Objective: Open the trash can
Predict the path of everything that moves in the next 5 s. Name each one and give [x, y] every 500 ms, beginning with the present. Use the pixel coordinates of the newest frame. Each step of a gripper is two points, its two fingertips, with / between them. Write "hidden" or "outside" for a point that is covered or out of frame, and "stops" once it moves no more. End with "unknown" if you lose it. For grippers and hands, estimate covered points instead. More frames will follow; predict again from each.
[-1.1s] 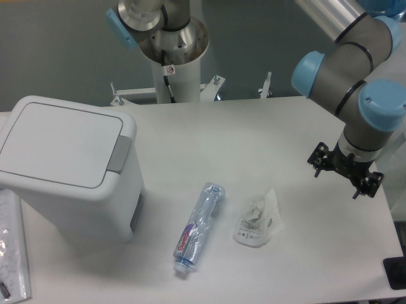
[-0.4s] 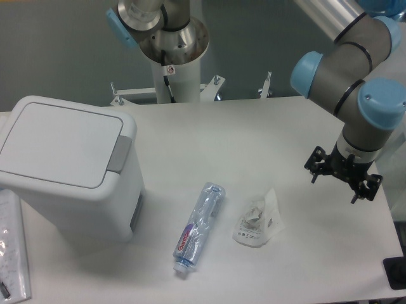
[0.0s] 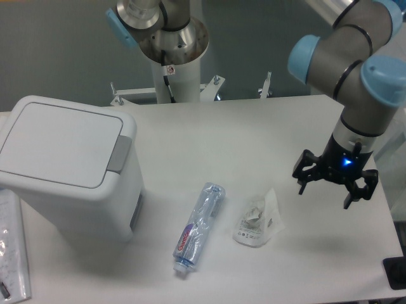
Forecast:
white trash can lid: [60, 144] [60, 144] [60, 144] [60, 144] [60, 144] [60, 144] [60, 144] [60, 144] [39, 129] [12, 112] [10, 114]
gripper: [347, 204]/[305, 190] [301, 211]/[258, 199] [225, 206]/[181, 191] [185, 178]/[141, 157] [162, 178]/[120, 156] [164, 182]/[121, 160] [164, 182]/[122, 161] [164, 182]/[122, 161] [164, 183]/[122, 162] [164, 182]/[122, 161] [185, 184]/[139, 163]

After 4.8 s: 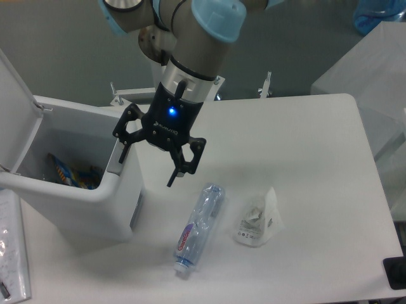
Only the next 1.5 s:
gripper: [167, 182]/[123, 161] [222, 187]/[174, 170] [286, 193]/[240, 182] [325, 196]/[283, 183]

